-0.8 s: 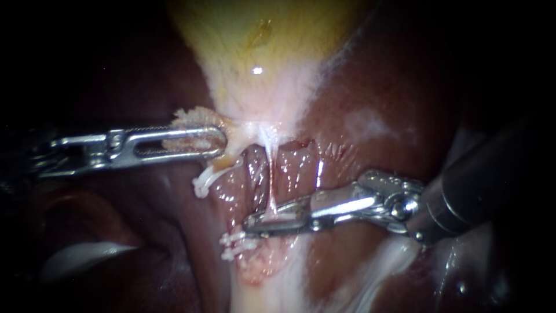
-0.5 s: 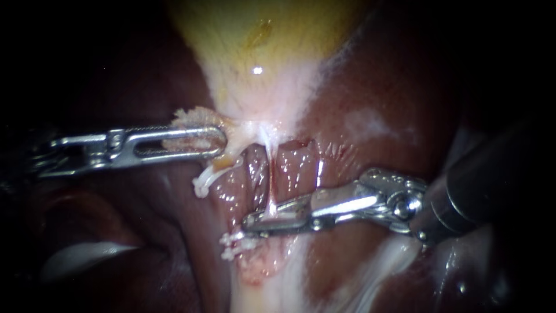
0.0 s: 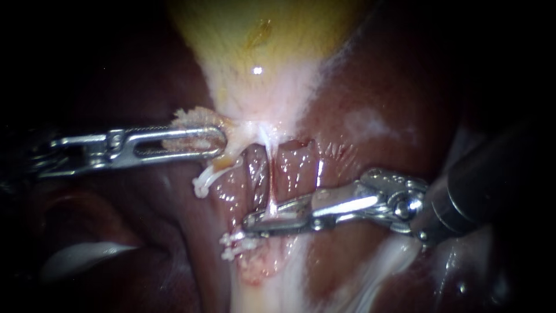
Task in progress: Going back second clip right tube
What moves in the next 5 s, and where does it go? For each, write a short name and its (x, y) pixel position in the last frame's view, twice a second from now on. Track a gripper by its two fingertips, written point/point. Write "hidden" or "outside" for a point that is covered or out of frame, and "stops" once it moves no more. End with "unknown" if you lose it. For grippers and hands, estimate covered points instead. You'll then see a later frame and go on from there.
white surgical clip: (273, 218) (278, 205) (284, 212) (289, 214) (292, 197) (286, 199) (260, 217) (248, 229) (260, 216) (271, 209) (275, 208)
thin red artery: (272, 176) (272, 172) (275, 178) (278, 181) (283, 169) (279, 170) (264, 178) (258, 184) (267, 178) (273, 175) (275, 174)
right gripper: (245, 220)/(243, 230) (260, 179)/(251, 225) (265, 189)/(261, 238) (269, 193)/(269, 244) (277, 174)/(276, 224) (272, 176)/(269, 224) (242, 196)/(238, 243) (227, 210)/(228, 257) (223, 203)/(225, 254) (256, 184)/(256, 234) (297, 163)/(298, 215)

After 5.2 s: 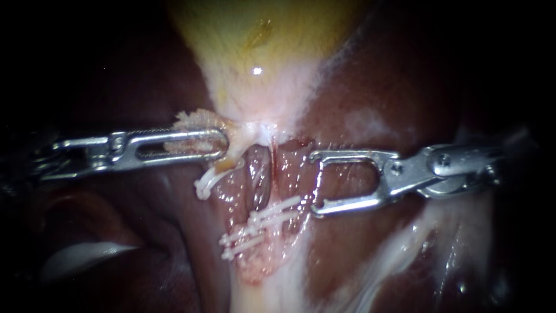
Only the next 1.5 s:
left gripper: (226, 139)/(229, 146) (231, 139)/(235, 146) (243, 139)/(247, 147) (261, 142)/(265, 150)
right gripper: (309, 156)/(313, 211) (324, 155)/(328, 211) (334, 155)/(339, 211) (336, 155)/(341, 211)

